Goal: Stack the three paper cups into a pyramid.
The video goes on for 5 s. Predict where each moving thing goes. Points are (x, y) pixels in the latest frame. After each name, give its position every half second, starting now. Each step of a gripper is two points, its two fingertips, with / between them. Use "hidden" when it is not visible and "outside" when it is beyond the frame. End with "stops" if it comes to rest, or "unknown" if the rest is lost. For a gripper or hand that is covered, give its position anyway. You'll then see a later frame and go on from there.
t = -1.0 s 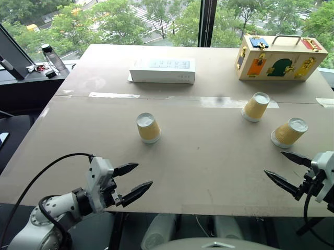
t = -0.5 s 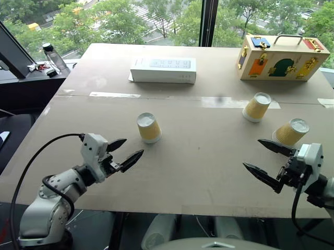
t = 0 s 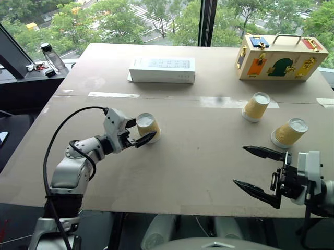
yellow paper cup: (149, 128) (158, 127) (183, 118) (186, 123) (186, 123) (186, 123) (182, 123) stops
yellow paper cup: (289, 133) (289, 133) (289, 133) (290, 133) (291, 134) (293, 133) (226, 117) (210, 127) (206, 128) stops
left gripper: (145, 119)/(157, 131) (156, 118)/(167, 125) (184, 108)/(194, 119) (181, 112)/(192, 126) (167, 123)/(176, 141) (177, 132)/(181, 161) (156, 127)/(166, 147) (137, 132)/(151, 151) (136, 132)/(150, 151) (139, 130)/(152, 151) (144, 127)/(156, 150)
right gripper: (242, 147)/(233, 180) (248, 152)/(235, 182) (266, 148)/(246, 172) (280, 139)/(255, 156) (308, 119)/(281, 126) (302, 121)/(285, 127) (234, 104)/(218, 115) (216, 114)/(202, 127) (211, 116)/(195, 130) (230, 107)/(213, 118) (261, 92)/(243, 97)

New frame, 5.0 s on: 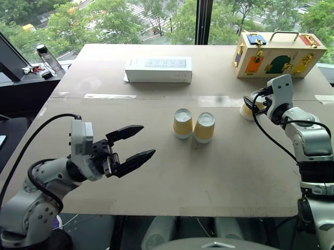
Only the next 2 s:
yellow paper cup: (253, 105) (254, 104) (222, 79) (211, 91) (199, 104)
left gripper: (144, 127)/(156, 150) (147, 126)/(159, 151) (130, 127)/(145, 143) (124, 132)/(139, 149) (118, 137)/(132, 156)
right gripper: (261, 92)/(243, 97) (261, 94)/(247, 100) (231, 68)/(216, 77) (220, 78)/(205, 93) (209, 89)/(195, 110)

